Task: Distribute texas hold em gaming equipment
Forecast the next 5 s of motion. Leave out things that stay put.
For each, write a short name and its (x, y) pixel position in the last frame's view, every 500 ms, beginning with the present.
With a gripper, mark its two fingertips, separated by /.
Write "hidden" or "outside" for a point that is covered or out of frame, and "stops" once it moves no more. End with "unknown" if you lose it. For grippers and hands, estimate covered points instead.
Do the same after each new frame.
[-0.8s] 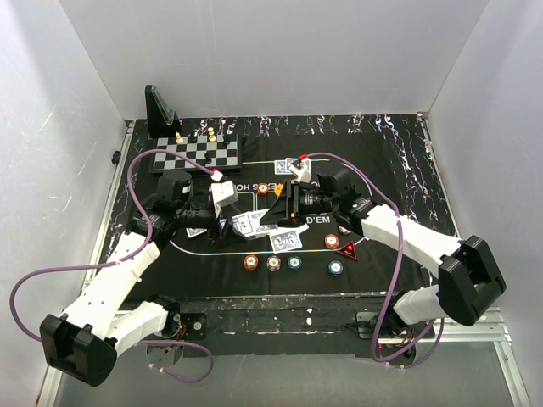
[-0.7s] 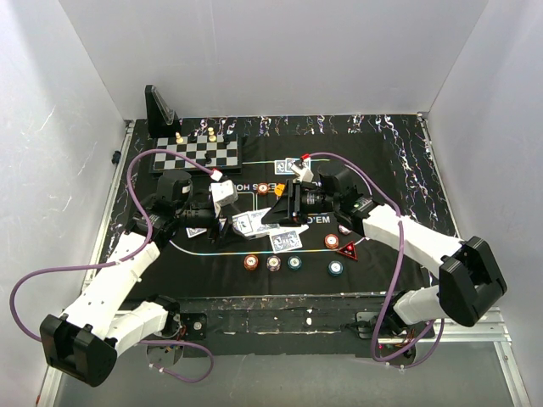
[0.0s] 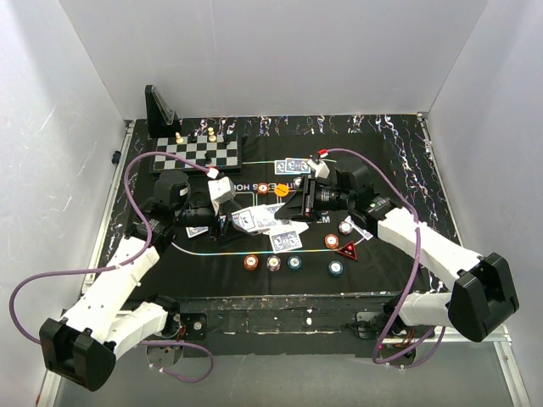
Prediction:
single blue-backed playing card: (270, 216) (280, 213) (295, 208) (288, 227) (285, 238) stops
robot's right gripper: (275, 214)/(277, 216) (284, 211)/(285, 211) (300, 207)/(300, 207) (295, 225)/(295, 225) (288, 235)/(288, 235) (288, 223)/(305, 227) (261, 207)/(279, 205) (259, 226)/(278, 222) (262, 227)/(284, 223) (269, 201)/(282, 208) (244, 218)/(255, 226)

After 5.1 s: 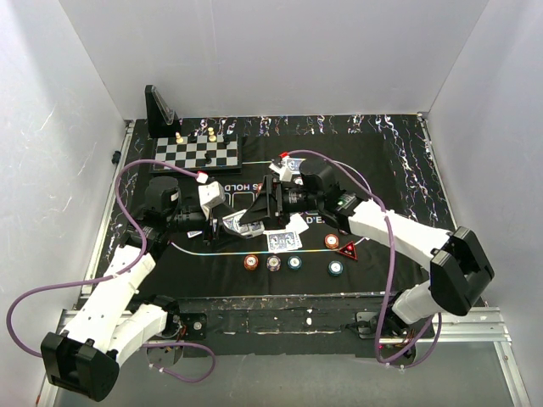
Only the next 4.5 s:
deck of blue-backed playing cards: (243, 225) (236, 233) (228, 242) (220, 250) (220, 256) (220, 262) (220, 269) stops
robot's left gripper: (242, 217)/(246, 236) (239, 218)/(244, 237) (236, 227)/(239, 248) (219, 243)/(222, 261) (222, 252)/(222, 270) (224, 251)/(222, 278) (217, 230)/(223, 255) (197, 208)/(218, 224) (177, 207)/(204, 216) (168, 202)/(195, 206)
robot's right gripper: (240, 220)/(249, 227) (238, 226)/(239, 227) (232, 228)/(243, 235) (277, 210)/(289, 218) (288, 214)/(301, 224) (290, 214)/(303, 225) (298, 219)/(315, 229) (320, 226)/(342, 233) (337, 222)/(360, 229) (357, 205)/(378, 217)

